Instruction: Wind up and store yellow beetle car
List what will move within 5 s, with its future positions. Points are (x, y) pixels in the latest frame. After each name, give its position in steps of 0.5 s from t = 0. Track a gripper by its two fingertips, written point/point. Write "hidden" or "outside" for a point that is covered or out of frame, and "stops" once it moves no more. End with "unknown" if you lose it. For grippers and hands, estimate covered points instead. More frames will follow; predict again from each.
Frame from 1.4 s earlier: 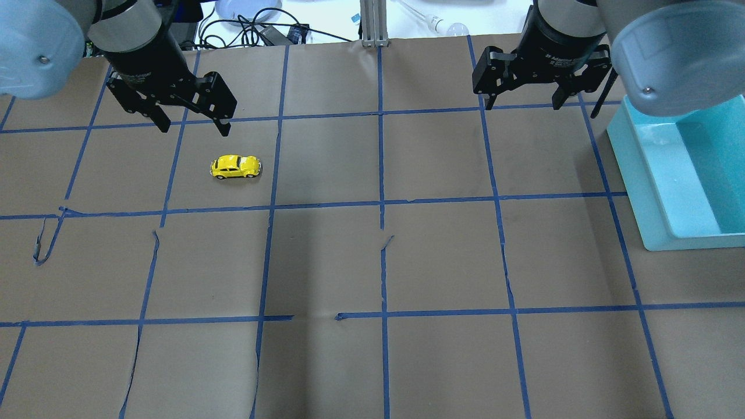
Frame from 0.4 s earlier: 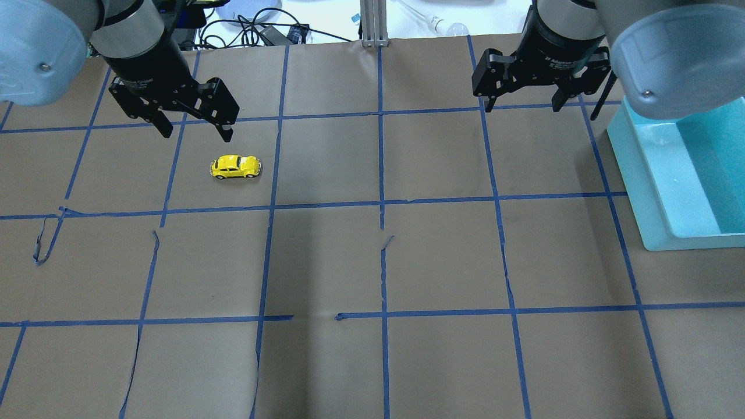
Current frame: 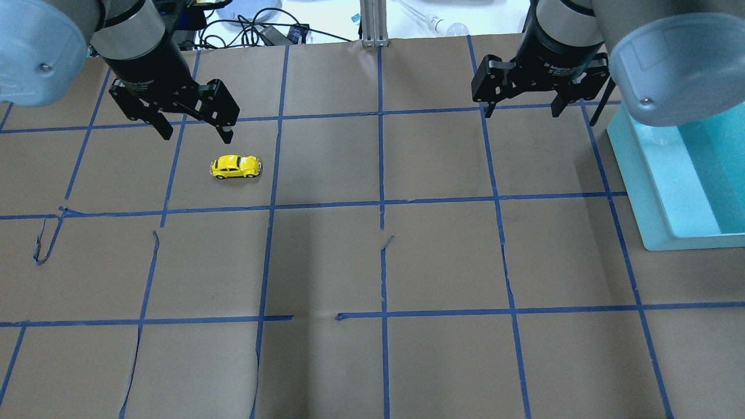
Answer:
robot's left gripper: (172, 136)/(228, 139) (173, 136)/(227, 138) (176, 135)/(229, 138) (179, 135)/(231, 138) (183, 140)/(234, 143) (185, 134)/(237, 136) (188, 136)/(240, 128) (200, 140)/(244, 117) (210, 151)/(241, 121) (214, 170)/(234, 137) (223, 177)/(235, 144)

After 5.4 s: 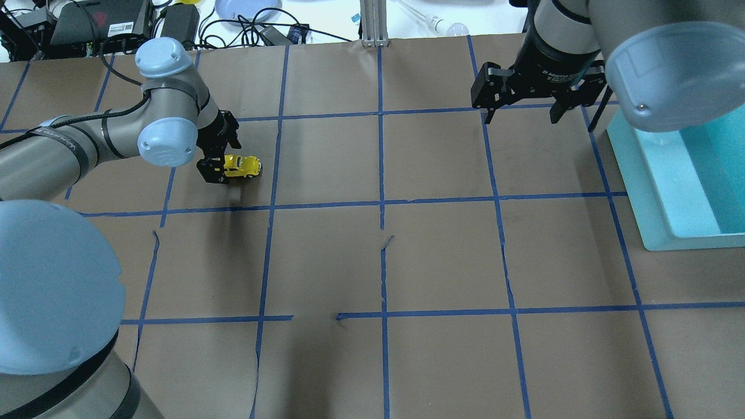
yellow beetle toy car: (235, 168) (236, 166) (237, 164) (253, 153) (282, 158) (282, 162) (282, 165) (272, 166) (260, 166) (244, 165) (235, 164)
robot's left gripper: (226, 180)/(236, 148) (228, 182)/(237, 154) (234, 170)/(239, 154) (248, 161)/(252, 145) (279, 165)/(282, 149) (282, 171)/(285, 155) (280, 174)/(284, 158) (270, 174)/(274, 158) (258, 173)/(262, 158) (241, 173)/(245, 158) (231, 172)/(235, 157)

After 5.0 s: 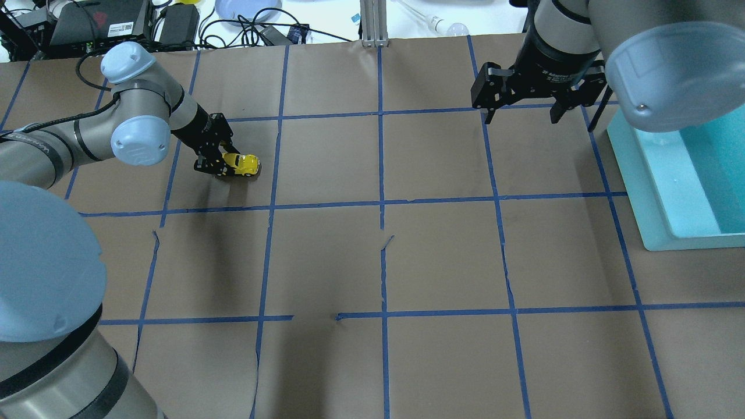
yellow beetle toy car: (235, 164) (227, 164) (267, 165) (369, 167) (449, 170) (528, 173) (585, 176) stops
robot's left gripper: (231, 172)/(235, 157) (224, 173)/(228, 158) (216, 178)/(222, 147) (204, 161)/(215, 127) (182, 142)/(214, 111) (162, 123)/(213, 105) (147, 121)/(205, 112) (163, 124)/(220, 120) (166, 125)/(223, 123) (165, 125)/(222, 124) (147, 125)/(206, 128)
robot's right gripper: (489, 118)/(550, 117) (489, 118)/(550, 117) (489, 118)/(550, 117) (489, 118)/(550, 117) (489, 118)/(550, 117) (489, 118)/(550, 117) (489, 118)/(551, 117) (489, 116)/(550, 113) (497, 114)/(557, 105) (522, 138)/(573, 123) (557, 158)/(590, 132)

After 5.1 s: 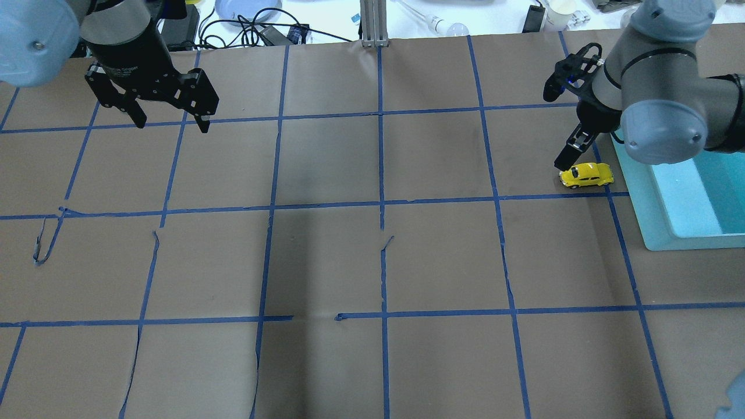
yellow beetle toy car: (585, 176) (585, 176) (586, 173) (588, 162) (590, 151) (607, 138) (647, 135) (699, 157) (686, 179) stops
robot's left gripper: (146, 125)/(204, 128) (148, 117)/(205, 123) (143, 115)/(201, 120) (147, 116)/(204, 122) (147, 115)/(205, 122) (145, 119)/(201, 129) (149, 128)/(204, 138) (152, 125)/(207, 136) (159, 121)/(214, 131) (162, 126)/(216, 134) (144, 126)/(199, 131)
robot's right gripper: (561, 163)/(587, 132) (588, 172)/(589, 135) (595, 176)/(585, 141) (591, 181)/(581, 154) (587, 172)/(581, 155) (621, 138)/(613, 120) (707, 144)/(696, 125) (707, 173)/(698, 156) (695, 184)/(685, 163) (719, 164)/(702, 125) (707, 125)/(707, 79)

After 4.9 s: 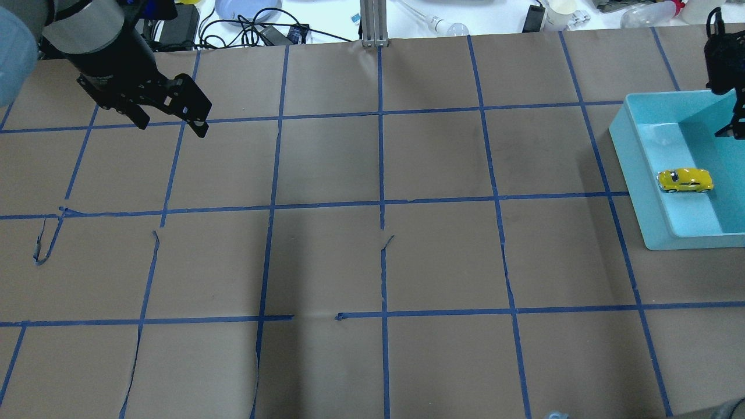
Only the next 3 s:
robot's left gripper: (151, 126)/(206, 132) (137, 125)/(191, 130) (135, 125)/(191, 129) (134, 123)/(189, 129) (130, 128)/(187, 133) (131, 131)/(188, 136) (133, 138)/(190, 143)
robot's right gripper: (721, 130)/(714, 85) (645, 108)/(670, 71) (553, 101)/(607, 82) (511, 105)/(575, 97) (512, 95)/(577, 91) (510, 95)/(575, 95) (507, 96)/(571, 97)

